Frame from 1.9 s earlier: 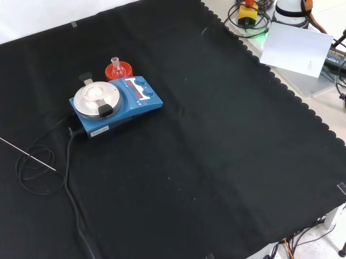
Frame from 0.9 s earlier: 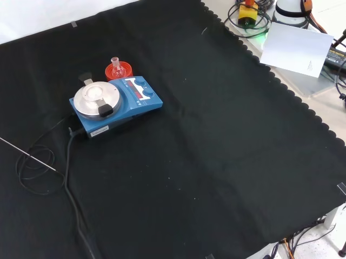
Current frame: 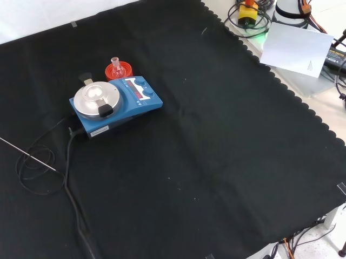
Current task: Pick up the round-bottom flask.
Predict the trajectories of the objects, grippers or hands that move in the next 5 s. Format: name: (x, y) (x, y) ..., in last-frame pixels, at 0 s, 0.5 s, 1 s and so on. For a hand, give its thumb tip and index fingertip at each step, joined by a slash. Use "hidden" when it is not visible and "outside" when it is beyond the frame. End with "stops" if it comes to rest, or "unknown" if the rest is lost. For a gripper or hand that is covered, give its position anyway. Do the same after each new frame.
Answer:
white robot hand: outside outside (130, 11)/(103, 4) (129, 18)/(101, 8) (128, 36)/(101, 27) (125, 48)/(99, 39) (122, 56)/(97, 48) (122, 60)/(98, 52) (122, 63)/(102, 57) (121, 64)/(105, 60) (120, 64)/(105, 59)

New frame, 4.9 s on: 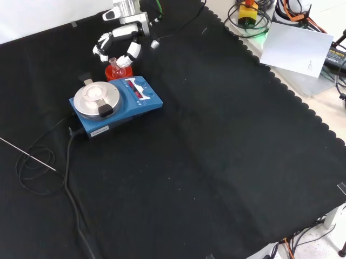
white robot hand: (120, 64)/(105, 59) (120, 64)/(106, 60) (120, 64)/(106, 60) (119, 64)/(107, 60) (119, 62)/(108, 59) (119, 61)/(109, 58) (120, 62)/(108, 58) (123, 67)/(104, 60) (122, 69)/(103, 62) (121, 72)/(102, 65) (119, 73)/(103, 68)

